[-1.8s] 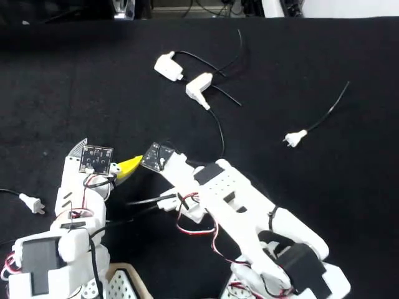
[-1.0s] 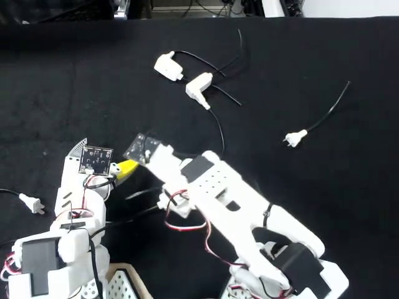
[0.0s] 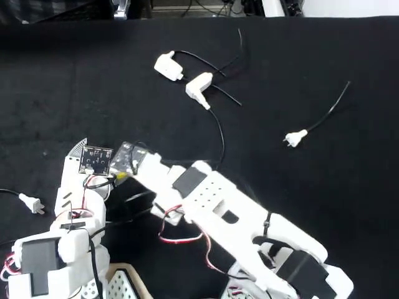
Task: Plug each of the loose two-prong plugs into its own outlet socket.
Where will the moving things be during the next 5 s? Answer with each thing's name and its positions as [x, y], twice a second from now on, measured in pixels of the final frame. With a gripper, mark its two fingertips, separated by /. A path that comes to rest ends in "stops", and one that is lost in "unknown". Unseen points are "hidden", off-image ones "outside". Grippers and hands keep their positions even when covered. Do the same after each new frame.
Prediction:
white two-prong plug with black cord: [171, 192] [170, 191] [170, 192] [170, 194] [170, 194] [136, 170] [133, 197] [151, 182] [161, 176] [168, 175] [171, 177]
left gripper: [87, 138]/[143, 156] [87, 138]/[143, 156] [87, 138]/[143, 156] [84, 138]/[141, 154] [79, 138]/[137, 151] [44, 129]/[102, 116] [56, 161]/[113, 148] [82, 149]/[139, 137] [88, 142]/[145, 128] [90, 139]/[146, 124] [95, 134]/[152, 121]
right gripper: [166, 198]/[175, 187] [166, 197]/[177, 184] [165, 198]/[182, 180] [182, 189]/[205, 170] [212, 174]/[240, 157] [224, 175]/[254, 159] [226, 176]/[255, 160] [224, 177]/[254, 161] [200, 181]/[226, 163] [171, 185]/[191, 166] [164, 188]/[181, 170]

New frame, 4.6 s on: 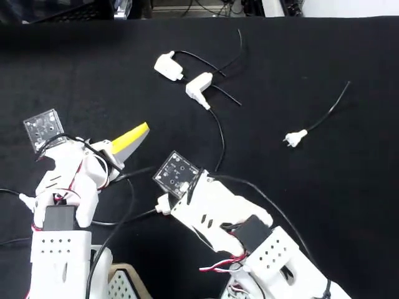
white two-prong plug with black cord: [169, 175] [172, 178] [173, 181] [173, 185] [172, 188] [173, 186] [175, 191] [175, 189] [173, 185] stops
left gripper: [90, 139]/[147, 123] [96, 133]/[152, 121] [100, 133]/[157, 122] [104, 133]/[161, 123] [104, 133]/[160, 122] [104, 131]/[158, 117] [101, 126]/[154, 116] [99, 127]/[151, 112] [98, 126]/[147, 106] [95, 120]/[144, 101] [94, 117]/[143, 98]
right gripper: [165, 186]/[185, 166] [164, 188]/[180, 171] [166, 188]/[178, 175] [167, 190]/[176, 180] [166, 193]/[175, 184] [169, 191]/[177, 181] [171, 192]/[180, 182] [170, 191]/[178, 181] stops

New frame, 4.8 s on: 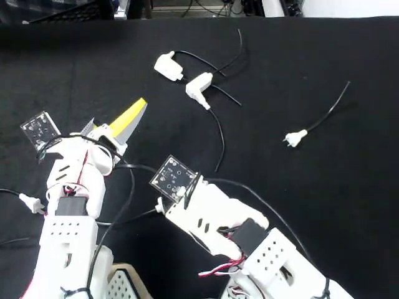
white two-prong plug with black cord: [171, 183] [171, 185] [179, 175] [201, 153] [207, 151] [191, 167] [177, 186] [178, 186] [185, 182] [173, 196] [172, 197]
left gripper: [94, 118]/[143, 98] [93, 117]/[143, 98] [87, 118]/[137, 97] [71, 123]/[122, 101] [55, 134]/[105, 111] [45, 150]/[95, 126] [39, 159]/[89, 136] [41, 158]/[90, 136] stops
right gripper: [168, 189]/[176, 179] [166, 190]/[175, 180] [175, 179]/[184, 170] [196, 156]/[206, 148] [202, 153]/[212, 146] [186, 171]/[195, 162] [172, 190]/[181, 181] [173, 190]/[181, 181] [180, 186]/[189, 176] [170, 200]/[178, 191] [168, 201]/[176, 191]

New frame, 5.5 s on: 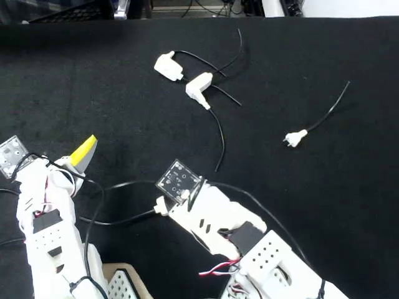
white two-prong plug with black cord: [173, 190] [183, 174] [180, 130] [175, 134] [168, 140] [162, 145] [155, 151] [158, 150] [162, 147] stops
left gripper: [44, 156]/[94, 135] [44, 156]/[94, 135] [102, 148]/[161, 160] [132, 151]/[189, 168] [127, 143]/[185, 159] [122, 134]/[180, 150] [117, 126]/[176, 141] [117, 126]/[176, 141] [115, 126]/[174, 140] [112, 126]/[171, 139] [111, 125]/[169, 138]
right gripper: [168, 194]/[177, 184] [171, 174]/[178, 166] [170, 122]/[179, 115] [165, 128]/[173, 121] [159, 135]/[166, 129] [153, 143]/[160, 137] [147, 151]/[153, 145] [148, 153]/[155, 144] [149, 156]/[159, 142] [147, 159]/[158, 144] [140, 175]/[149, 157]

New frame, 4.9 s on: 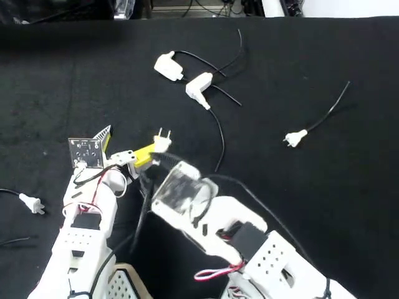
white two-prong plug with black cord: [160, 147] [170, 154] [177, 175] [182, 185] [184, 186] [177, 183] [165, 178] stops
left gripper: [111, 125]/[170, 138] [110, 125]/[168, 137] [106, 124]/[165, 135] [104, 123]/[163, 134] [104, 123]/[163, 134] [104, 123]/[163, 134] [104, 123]/[163, 134] [92, 124]/[152, 130] [84, 125]/[143, 125] stops
right gripper: [140, 173]/[150, 153] [140, 186]/[147, 170] [161, 195]/[168, 182] [174, 199]/[181, 187] [176, 201]/[184, 189] [175, 205]/[184, 190] [172, 210]/[184, 190] [170, 201]/[186, 181] [164, 173]/[188, 162] [154, 176]/[179, 170] [155, 175]/[180, 171]

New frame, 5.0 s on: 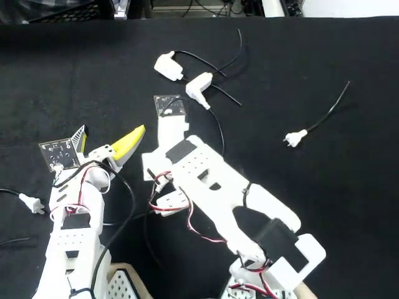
white outlet socket with black cord: [173, 202] [175, 203] [177, 205] [189, 204] [197, 200] stops
left gripper: [85, 125]/[144, 125] [85, 125]/[144, 125] [85, 125]/[144, 125] [88, 125]/[148, 126] [89, 125]/[148, 126] [100, 121]/[158, 132] [110, 118]/[167, 138] [108, 114]/[165, 134] [108, 114]/[166, 134] [113, 119]/[171, 137] [103, 119]/[162, 132]
right gripper: [155, 175]/[180, 171] [156, 176]/[176, 172] [158, 177]/[171, 174] [159, 177]/[170, 171] [167, 149]/[177, 141] [165, 153]/[175, 144] [161, 162]/[171, 153] [161, 155]/[171, 145] [161, 153]/[171, 143] [172, 140]/[182, 131] [192, 135]/[203, 128]

